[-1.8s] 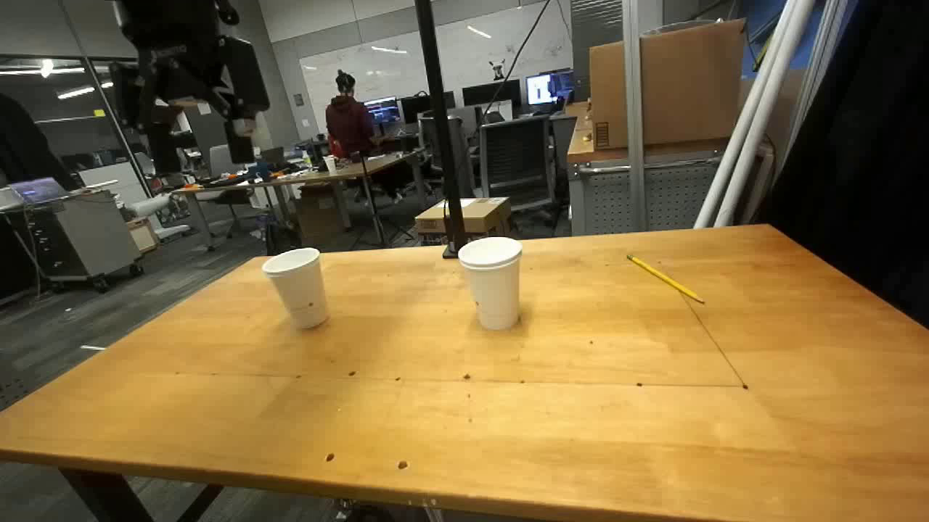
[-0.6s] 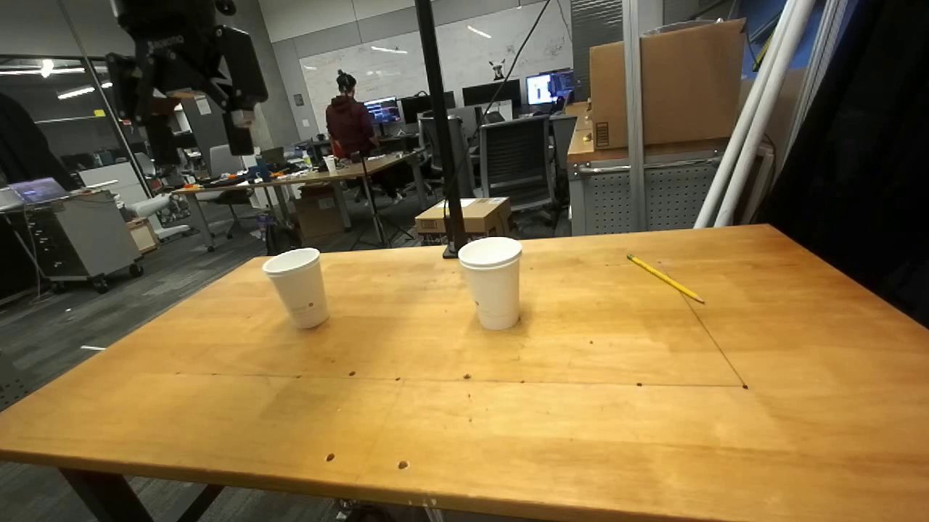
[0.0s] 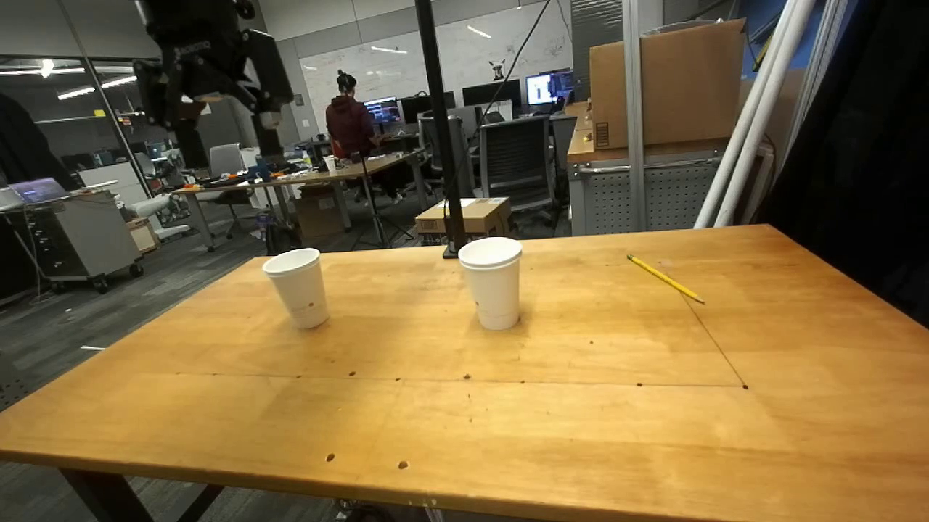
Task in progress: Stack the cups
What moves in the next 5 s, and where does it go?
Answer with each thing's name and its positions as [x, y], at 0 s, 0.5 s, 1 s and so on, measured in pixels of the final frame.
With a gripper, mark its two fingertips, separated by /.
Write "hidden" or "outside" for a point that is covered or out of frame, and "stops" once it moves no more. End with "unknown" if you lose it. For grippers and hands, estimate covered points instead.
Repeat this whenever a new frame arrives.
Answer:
gripper: [273, 154]/[205, 167] [349, 151]/[276, 163] [382, 162]/[309, 174] [390, 180]/[318, 192] [394, 180]/[323, 194] [390, 179]/[322, 192] [402, 185]/[335, 196] [468, 181]/[405, 191] [479, 207]/[420, 216] [493, 222]/[435, 230] [489, 231]/[433, 242]

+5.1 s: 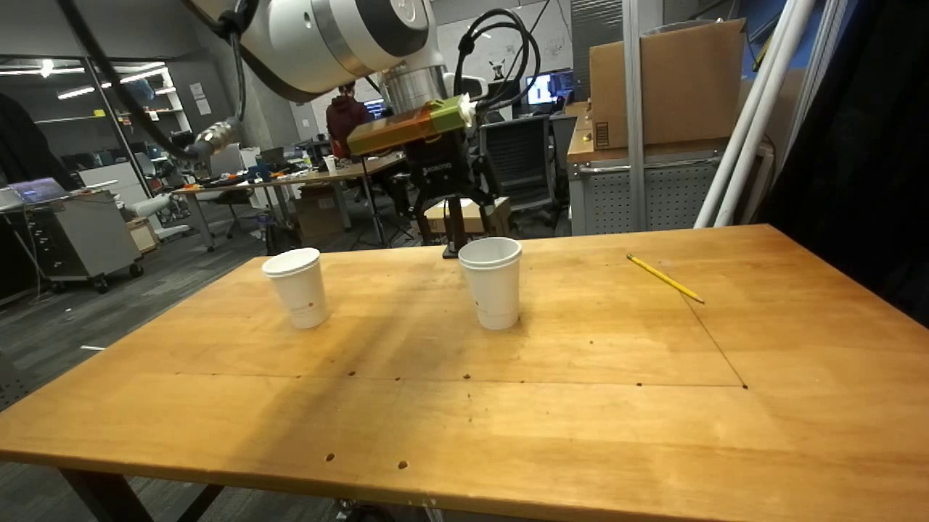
gripper: [488, 233]/[433, 244] [484, 261]/[428, 270] [478, 268]/[422, 274] [476, 265]/[419, 272] [476, 255]/[419, 265] [475, 256]/[418, 264] [491, 266]/[433, 274] [492, 271]/[435, 278] [474, 271]/[442, 275] [457, 264]/[457, 264] [456, 263]/[456, 263]

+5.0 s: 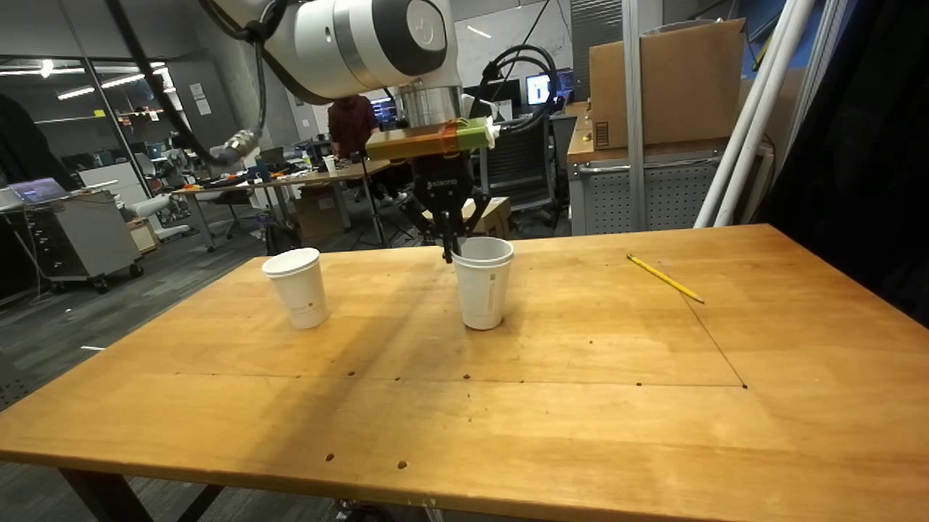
white nested paper cups: [483, 281] [461, 261] [411, 216] [367, 197] [331, 187] [306, 192] [289, 197] [282, 203] [275, 209] [272, 216] [272, 224]
gripper: [456, 263]/[456, 263] [435, 240]/[435, 240] [384, 199]/[384, 199] [336, 177]/[336, 177] [302, 170]/[302, 170] [274, 177]/[274, 177] [261, 182]/[261, 182] [262, 196]/[262, 196] [244, 198]/[244, 198] [238, 199]/[238, 199] [238, 209]/[238, 209]

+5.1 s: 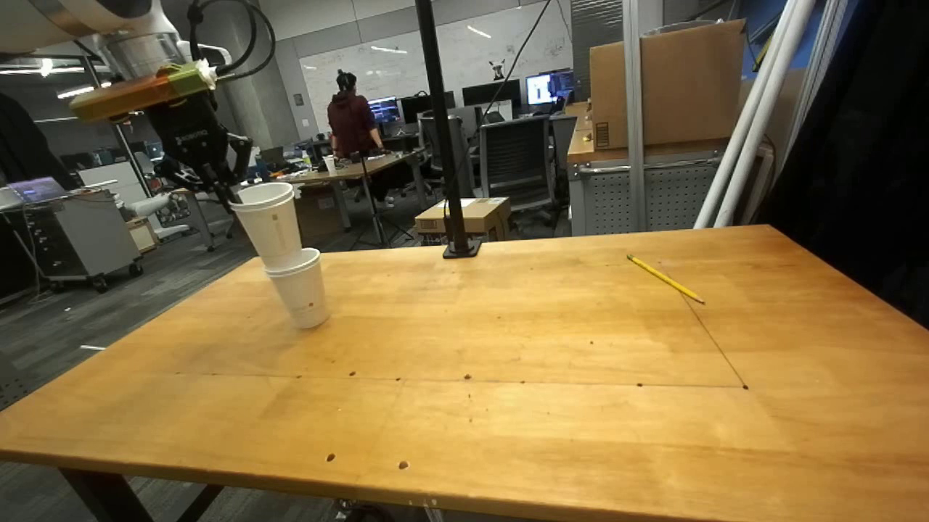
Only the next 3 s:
white nested paper cups: [271, 225] [283, 243] [295, 262] [302, 276] [293, 280] stops
gripper: [239, 210]/[239, 210] [254, 226]/[253, 226] [274, 242]/[273, 242] [305, 232]/[280, 239] [342, 183]/[294, 196] [411, 128]/[363, 140] [410, 134]/[362, 146]

